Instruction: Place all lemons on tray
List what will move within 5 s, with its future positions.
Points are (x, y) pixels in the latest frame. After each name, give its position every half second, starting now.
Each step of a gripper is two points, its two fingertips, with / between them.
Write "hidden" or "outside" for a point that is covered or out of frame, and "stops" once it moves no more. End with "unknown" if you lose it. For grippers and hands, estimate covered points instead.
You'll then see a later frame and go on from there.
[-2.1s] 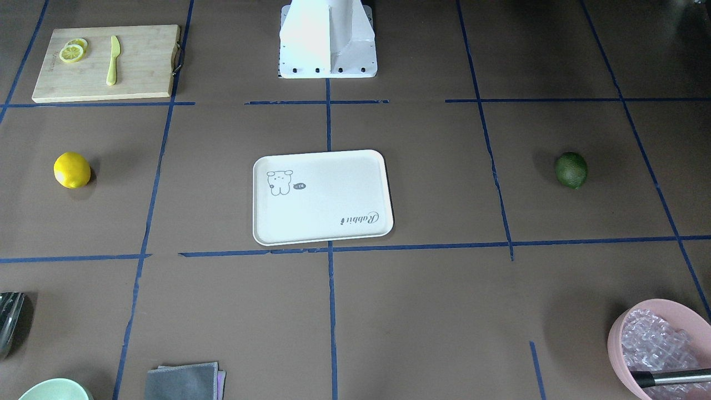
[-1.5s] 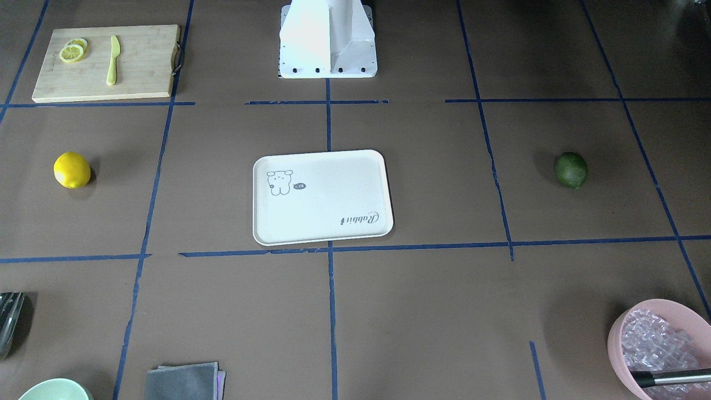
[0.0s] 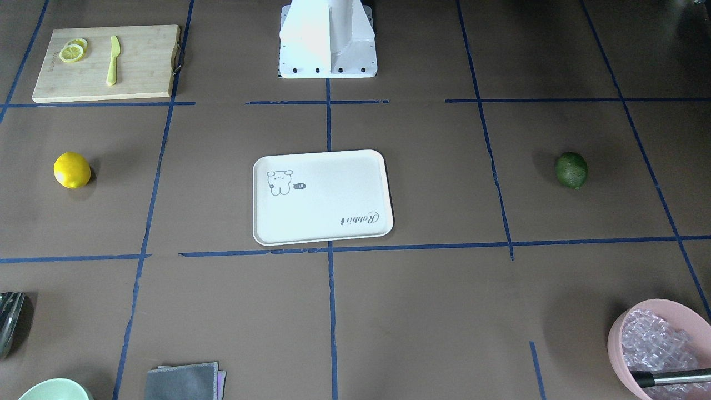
yellow lemon: (72, 170) (72, 170) (72, 170) (72, 170) (80, 171) (98, 175) (117, 178) (172, 186) (248, 196) (292, 201) (293, 198)
robot's right gripper: outside (29, 167)/outside (80, 166)/(40, 178) (93, 165)/(53, 176) (93, 168)/(54, 179) (94, 170)/(58, 180) (130, 174)/(103, 182) (244, 185)/(216, 191) (305, 201)/(277, 202) stops

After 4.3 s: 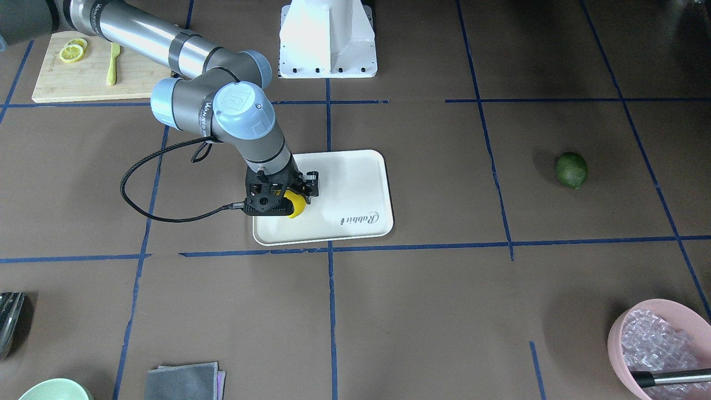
green lemon: (571, 170) (571, 170) (571, 170) (571, 170) (571, 170) (571, 170) (571, 170) (571, 170) (571, 170) (536, 176) (501, 182)
robot's left gripper: outside outside outside outside (695, 150)/(659, 146) (627, 161)/(593, 159) (597, 163)/(563, 163) (583, 165)/(549, 163) (581, 170)/(547, 168) (577, 173)/(551, 172) (544, 181)/(519, 177)
robot's right gripper: (308, 201)/(281, 200) (308, 200)/(281, 198) (307, 200)/(278, 198) (310, 196)/(272, 194) (279, 180)/(240, 180) (218, 176)/(178, 176) (185, 176)/(145, 177) (180, 177)/(140, 177) (179, 177)/(138, 177) (178, 177)/(138, 177) (167, 176)/(127, 175)

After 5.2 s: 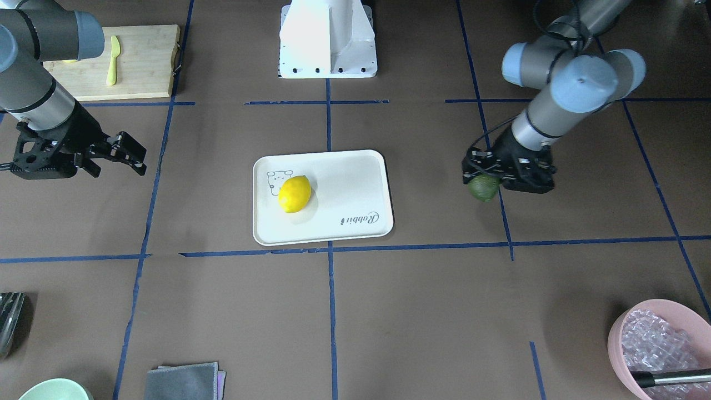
green lemon: (483, 184) (439, 187) (394, 190) (350, 192) stops
robot's left gripper: (490, 185)/(465, 182) (385, 193)/(358, 192) (362, 194)/(336, 193) (360, 193)/(334, 191) (362, 191)/(331, 189) (366, 186)/(327, 183) (431, 170)/(390, 168) (559, 162)/(515, 153) outside/(681, 152) outside outside
robot's right gripper: (145, 172)/(103, 174) (119, 171)/(75, 174) (118, 170)/(74, 173) (119, 170)/(75, 173) (120, 170)/(77, 174) (117, 170)/(73, 174) (73, 171)/(28, 176) outside outside outside outside

